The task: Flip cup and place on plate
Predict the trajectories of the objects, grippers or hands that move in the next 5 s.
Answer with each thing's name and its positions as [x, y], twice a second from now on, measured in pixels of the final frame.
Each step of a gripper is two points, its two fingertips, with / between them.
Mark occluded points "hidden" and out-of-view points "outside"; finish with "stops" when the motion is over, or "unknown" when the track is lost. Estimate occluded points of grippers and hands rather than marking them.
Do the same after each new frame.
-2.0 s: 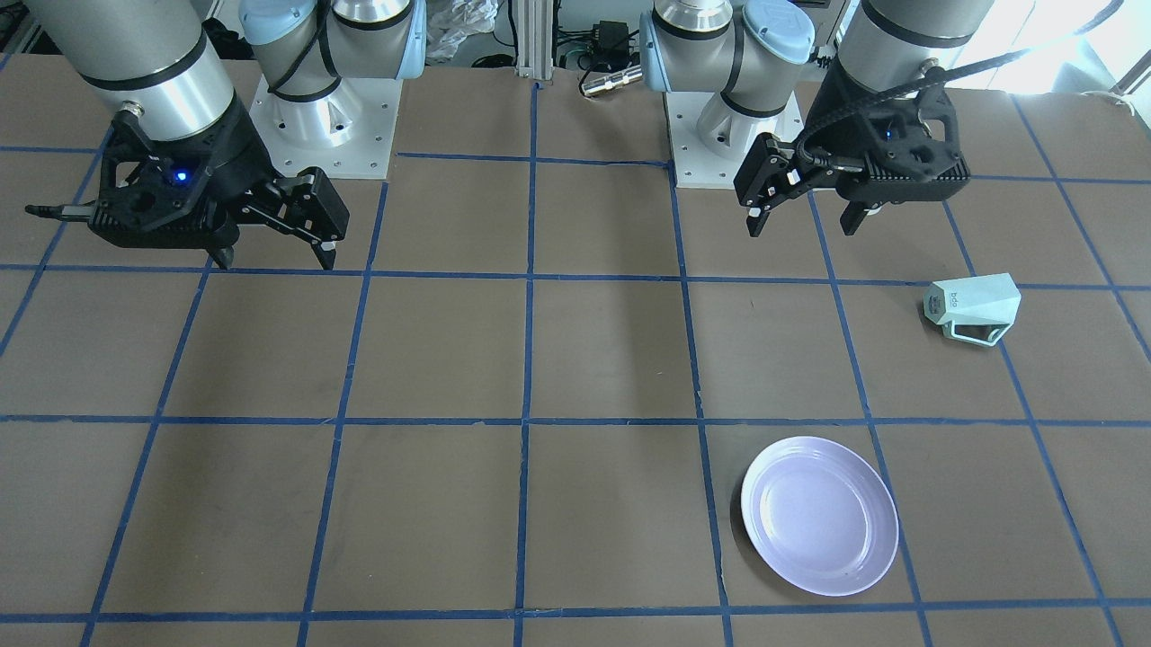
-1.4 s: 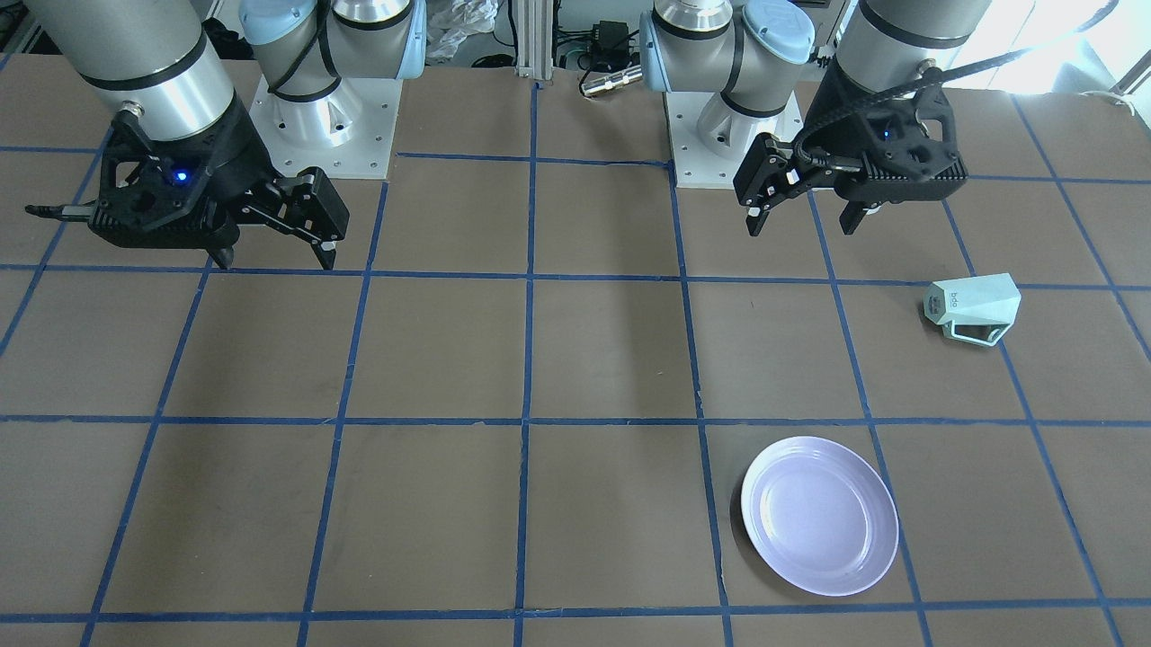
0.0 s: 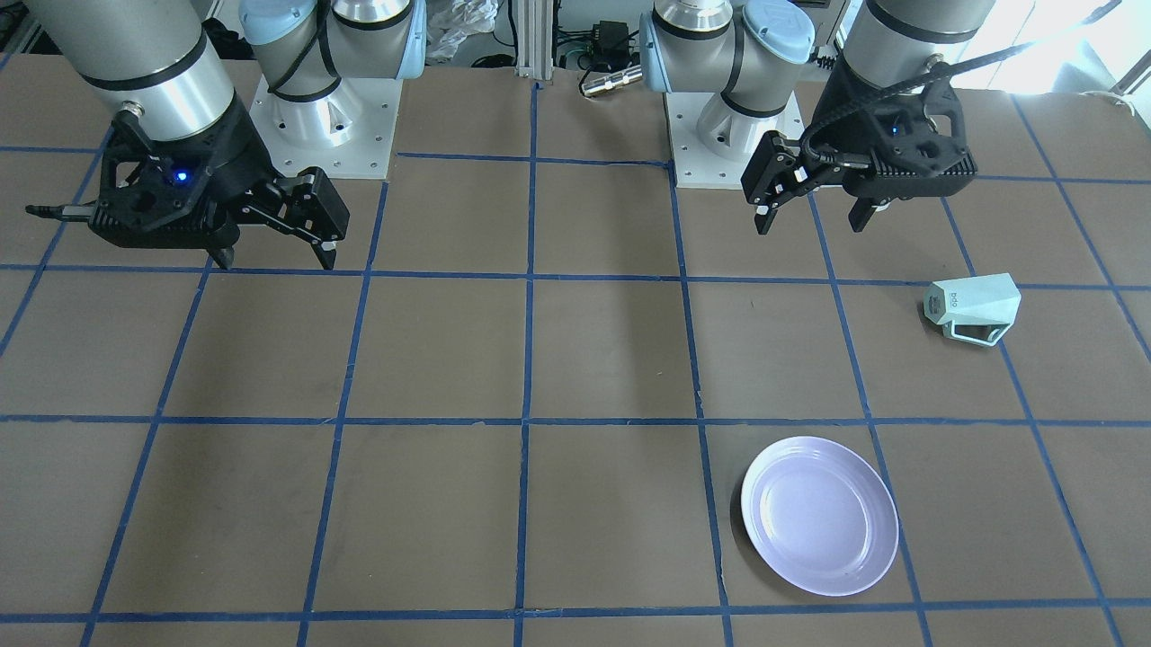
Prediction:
robot's left gripper: [848, 228]/[762, 230] [854, 228]/[768, 230] [937, 229]/[851, 234] [1026, 225]/[941, 227] [1070, 224]/[993, 219] [1095, 236]/[1026, 224] [1099, 258]/[1043, 240] [1087, 276]/[1043, 255] [1061, 294]/[1026, 268] [1028, 295]/[1005, 268] [1007, 296]/[991, 268]

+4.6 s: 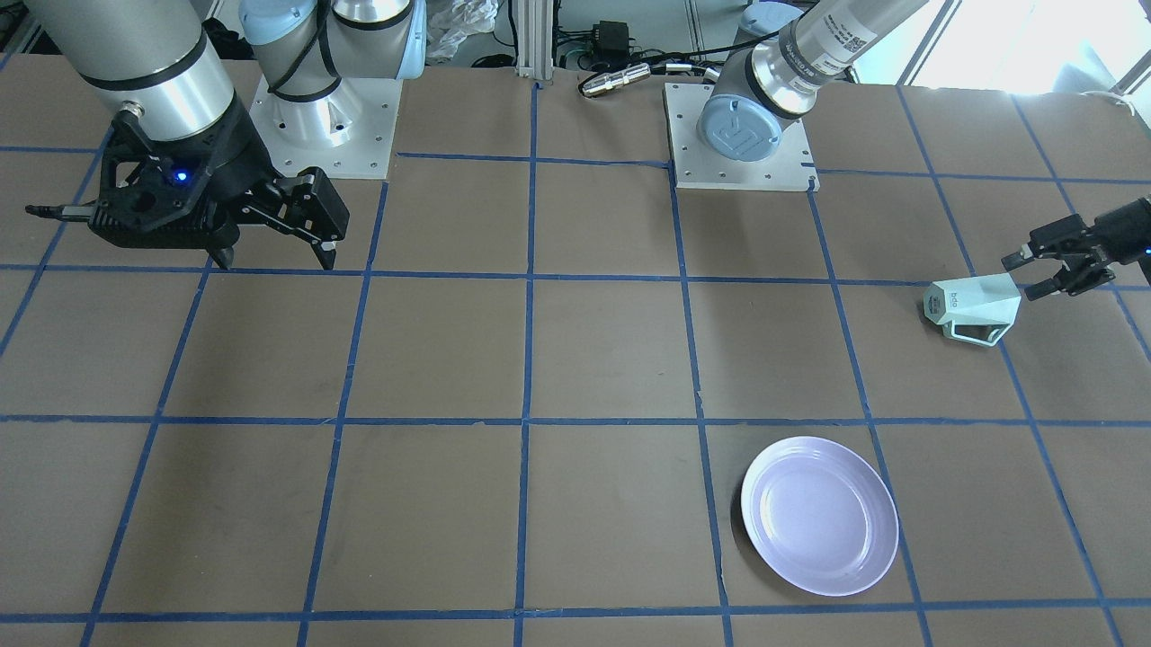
mint green faceted cup: [973, 306] [970, 304] [968, 303] [967, 302] [974, 301] [981, 300] [953, 329] [918, 364] [890, 398] [876, 433] [861, 467]
robot's left gripper: [1024, 295]/[1003, 268] [1004, 296]/[989, 267] [988, 294]/[978, 264] [978, 287]/[973, 271] [979, 275]/[979, 274] [993, 272]/[992, 271] [964, 275]/[963, 274] [897, 318]/[895, 316] [870, 363]/[867, 362] [855, 403]/[852, 402] [835, 431]/[832, 430]

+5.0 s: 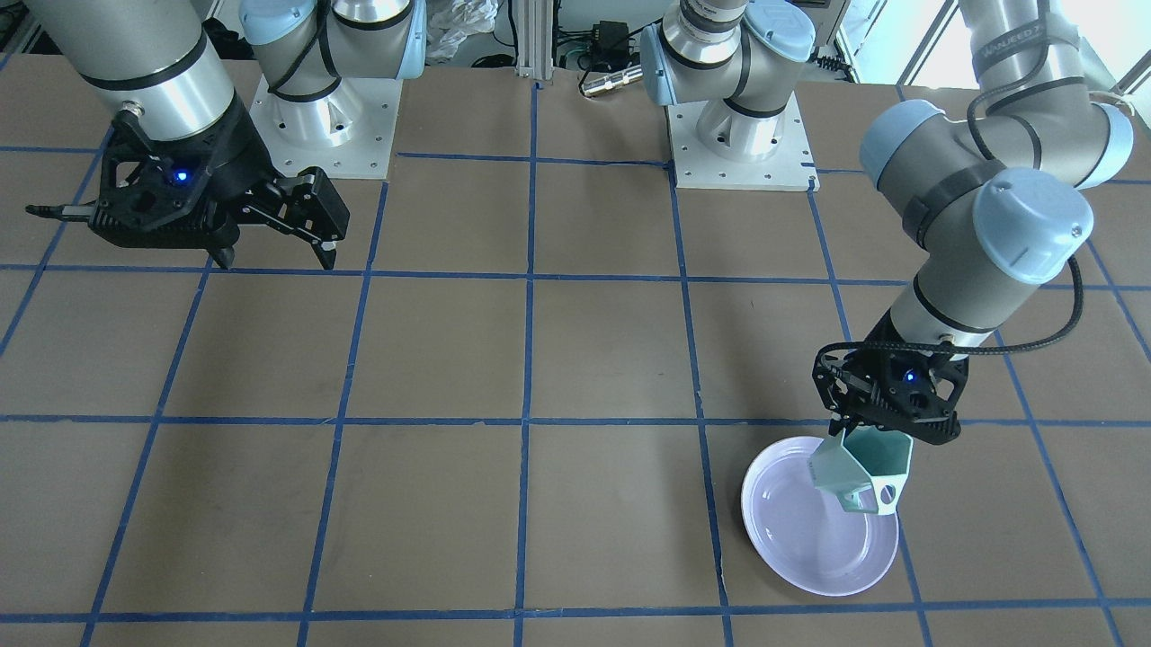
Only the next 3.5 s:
mint green faceted cup: [861, 467] [849, 479] [839, 487] stops
robot's left gripper: [835, 431]/[832, 430] [821, 443]/[818, 442] [815, 453]/[813, 452] [817, 459]/[800, 452] [854, 450]/[790, 425] [872, 386]/[794, 362] [854, 287]/[769, 275] [813, 229]/[729, 231]

